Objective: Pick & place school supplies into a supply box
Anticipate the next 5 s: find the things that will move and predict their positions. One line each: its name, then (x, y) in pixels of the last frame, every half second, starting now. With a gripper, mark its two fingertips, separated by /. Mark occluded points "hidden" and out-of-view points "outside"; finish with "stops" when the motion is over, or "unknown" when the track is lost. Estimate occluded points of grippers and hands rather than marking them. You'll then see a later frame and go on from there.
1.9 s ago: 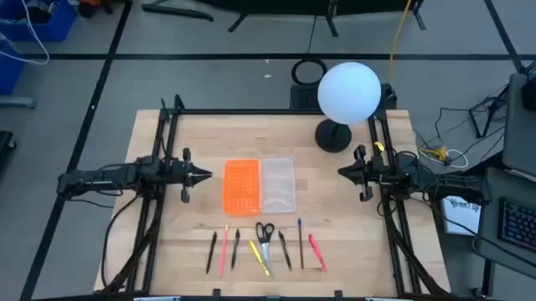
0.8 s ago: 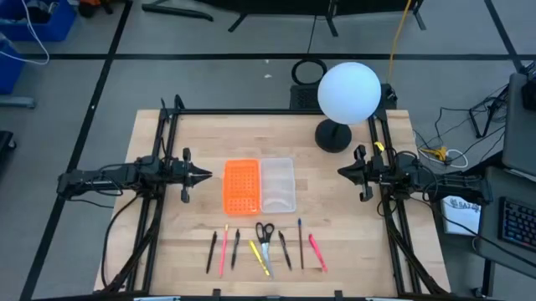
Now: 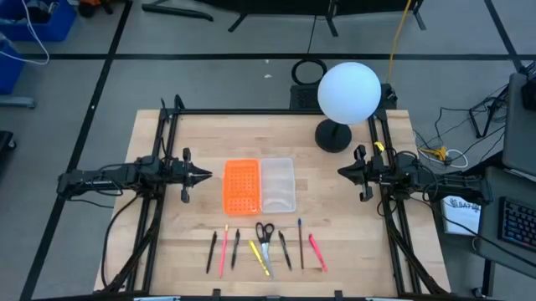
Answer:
robot's left gripper: (212, 173)/(212, 176) (212, 173)/(212, 176) (212, 173)/(212, 176) (212, 173)/(212, 176) (212, 173)/(212, 176) (212, 173)/(212, 175) (212, 172)/(212, 175) (207, 164)/(207, 164) (201, 183)/(201, 183) (192, 222)/(192, 222) (203, 242)/(204, 242)

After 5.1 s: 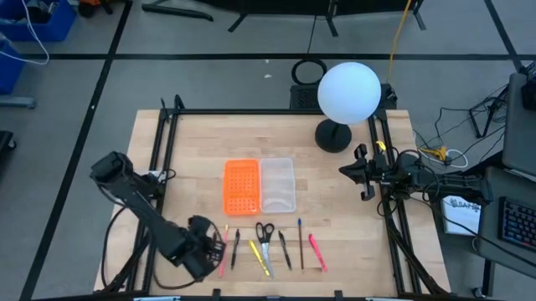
black pen: (212, 253) hidden hidden hidden (214, 253) (212, 240) (250, 208) (274, 185) (279, 186) (278, 186) (282, 190)
robot's left gripper: (207, 241)/(208, 242) (207, 248)/(217, 251) (207, 254)/(217, 257) (207, 255)/(214, 257) (212, 254)/(213, 255) (213, 240)/(215, 241) (252, 210)/(253, 210) (274, 187)/(275, 187) (278, 189)/(279, 189) stops

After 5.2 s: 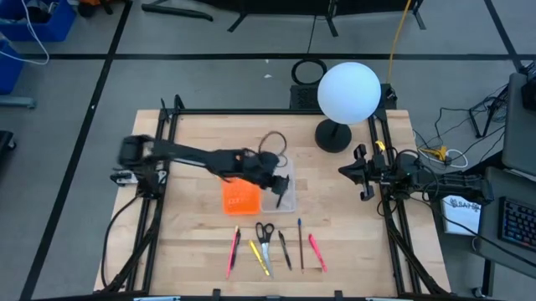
robot's left gripper: (282, 184)/(287, 187) (230, 169)/(231, 174) (218, 185)/(218, 186) (213, 184)/(213, 184) (215, 186)/(215, 186) (215, 180)/(215, 182) (214, 174)/(214, 175) (212, 170)/(212, 172) stops
robot's right gripper: (337, 171)/(337, 171) (337, 170)/(337, 170) (336, 171)/(336, 171) (333, 173)/(333, 173) (331, 166)/(331, 166) (329, 172)/(329, 172) (327, 197)/(327, 197) (339, 250)/(339, 250) (321, 259)/(322, 258) (315, 262)/(323, 255) (316, 258)/(324, 252)

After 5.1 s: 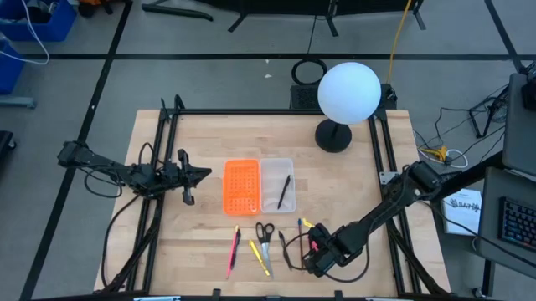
pink pen: (317, 253) hidden hidden hidden hidden (303, 217) (278, 185) (269, 180) (272, 183) stops
robot's right gripper: (316, 258)/(324, 252) (323, 258)/(331, 251) (323, 255)/(327, 251) (321, 256)/(322, 255) (323, 251)/(324, 250) (306, 217)/(307, 216) (273, 181)/(274, 181) (268, 184)/(269, 184) (273, 188)/(274, 188) (271, 188)/(276, 186) (285, 176)/(288, 171)

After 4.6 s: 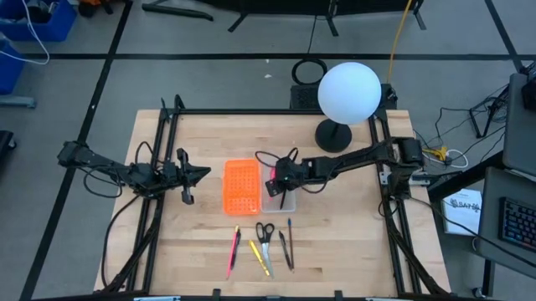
robot's left gripper: (211, 169)/(211, 170) (211, 169)/(211, 170) (212, 169)/(212, 171) (212, 167)/(212, 168) (212, 167)/(213, 168) (215, 166)/(215, 166) (228, 192)/(228, 192) (235, 221)/(235, 222) (240, 232)/(241, 232) (233, 222)/(239, 227) (232, 223)/(238, 229)
robot's right gripper: (270, 185)/(275, 183) (295, 175)/(297, 170) (320, 186)/(320, 186) (328, 192)/(328, 192) stops

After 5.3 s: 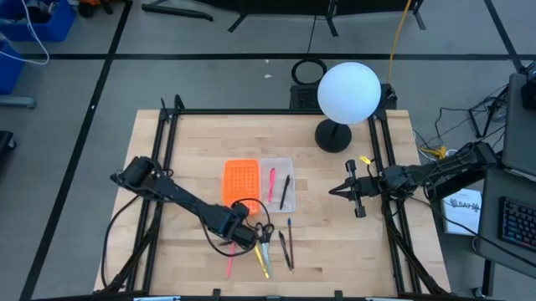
pink pencil: (232, 253) (229, 253) (226, 251) (226, 239) (243, 215) (270, 186) (276, 175) (272, 179) (270, 181) (269, 183) (267, 185)
dark grey pen: (236, 240) (230, 253) (220, 260) (202, 264) (191, 267) (184, 270) stops
robot's left gripper: (231, 224)/(237, 230) (231, 226)/(237, 232) (234, 230)/(237, 233) (236, 218)/(237, 219) (245, 194)/(246, 194) (271, 168)/(272, 168) (279, 159)/(279, 159) (274, 163)/(275, 163) (272, 166)/(275, 167) (278, 163)/(281, 165) (237, 148)/(240, 153)

